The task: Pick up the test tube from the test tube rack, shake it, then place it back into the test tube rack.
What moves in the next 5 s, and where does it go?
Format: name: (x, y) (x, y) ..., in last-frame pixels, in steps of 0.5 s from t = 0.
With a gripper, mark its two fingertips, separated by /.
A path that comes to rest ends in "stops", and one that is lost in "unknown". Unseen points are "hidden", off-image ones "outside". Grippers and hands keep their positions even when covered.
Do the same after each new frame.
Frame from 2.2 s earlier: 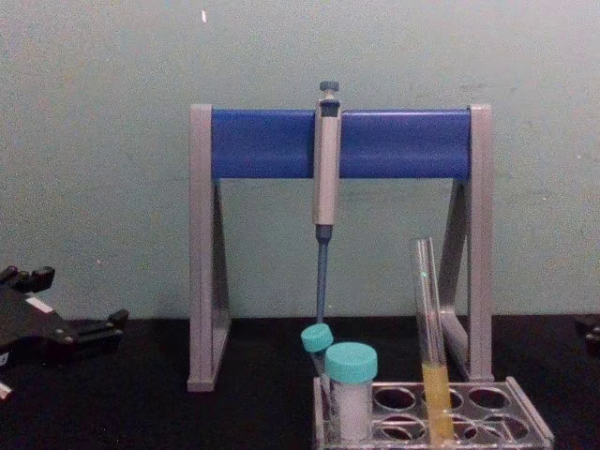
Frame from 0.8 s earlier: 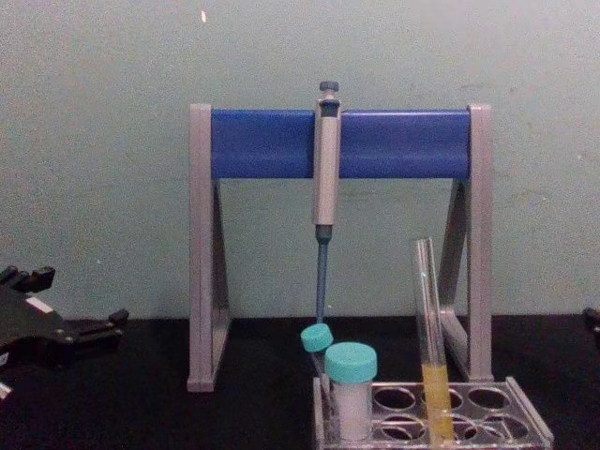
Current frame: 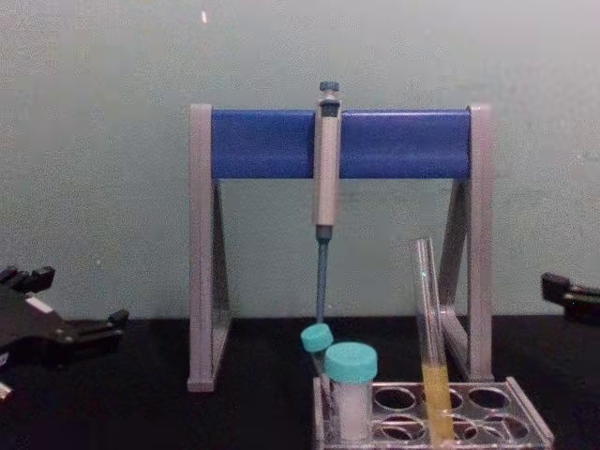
glass test tube with yellow liquid: (432, 345) (432, 345) (432, 345) (432, 345) (432, 345) (433, 345) (438, 343) (442, 342) (447, 307) (455, 239) (457, 209)
robot's right gripper: (545, 282)/outside (467, 289)/(520, 249) (414, 292)/(465, 260) (395, 298)/(445, 271) (397, 297)/(446, 272) (401, 295)/(442, 274) (414, 288)/(431, 279) (417, 287)/(430, 280) (418, 265)/(430, 259) (444, 156)/(455, 153) (443, 143)/(456, 138)

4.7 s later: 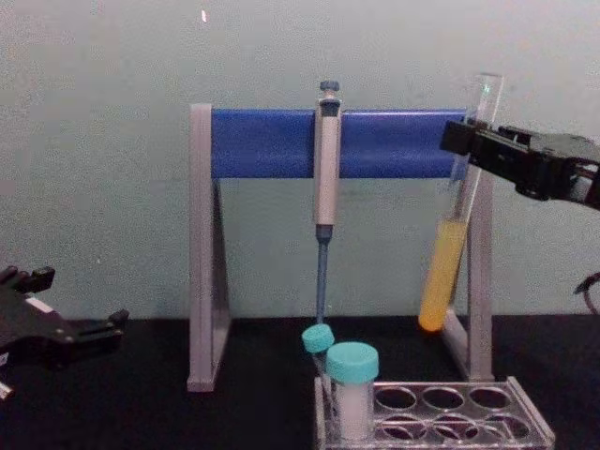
glass test tube with yellow liquid: (459, 202) (455, 214) (444, 226) (516, 245) (525, 205) (471, 178) (504, 217) (528, 227) (495, 201) (473, 206) (515, 227)
robot's right gripper: (449, 131)/(461, 127) (441, 147)/(454, 142) (428, 155)/(438, 149) (487, 184)/(494, 173) (498, 143)/(512, 133) (466, 105)/(478, 104) (477, 119)/(482, 118) (510, 163)/(520, 152) (472, 139)/(485, 129) (442, 127)/(451, 123) (501, 175)/(507, 167)

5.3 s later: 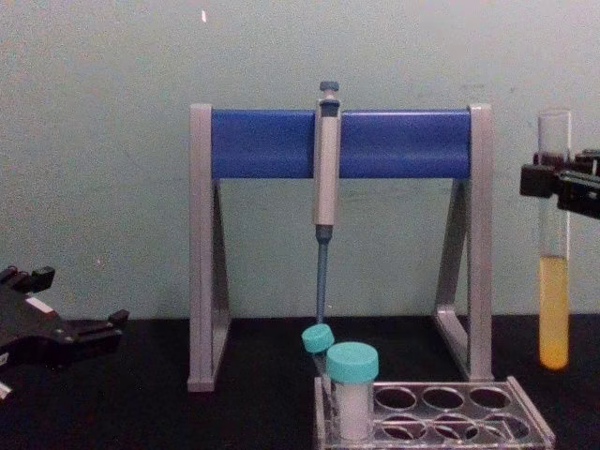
glass test tube with yellow liquid: (554, 239) (521, 200) (477, 200) (504, 223) (491, 229) (479, 235) (465, 264) (453, 298) (442, 328) (437, 340) (435, 342)
robot's right gripper: (523, 174)/(533, 163) (504, 131)/(518, 125) (450, 123)/(460, 120) (507, 146)/(516, 139) (507, 132)/(519, 127) (465, 156)/(476, 151) (450, 199)/(461, 194) (435, 233)/(446, 226) (422, 263)/(433, 256) (415, 281)/(425, 274) (415, 290)/(425, 282)

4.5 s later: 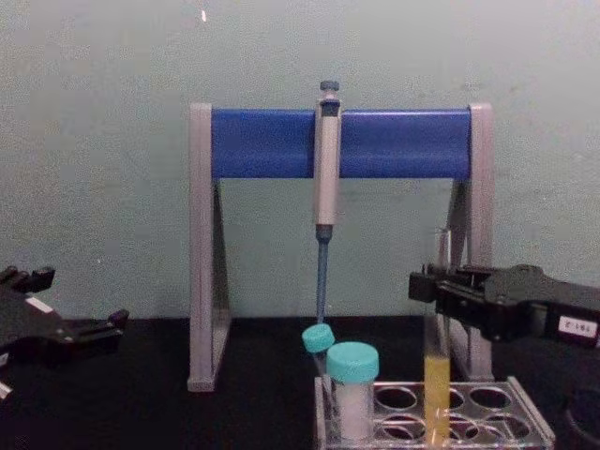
robot's right gripper: (415, 281)/(425, 274) (415, 290)/(425, 282) (415, 290)/(425, 282) (408, 293)/(427, 278) (399, 300)/(437, 272) (399, 289)/(442, 259) (498, 194)/(566, 176) (546, 308)/outside (547, 317)/outside stops

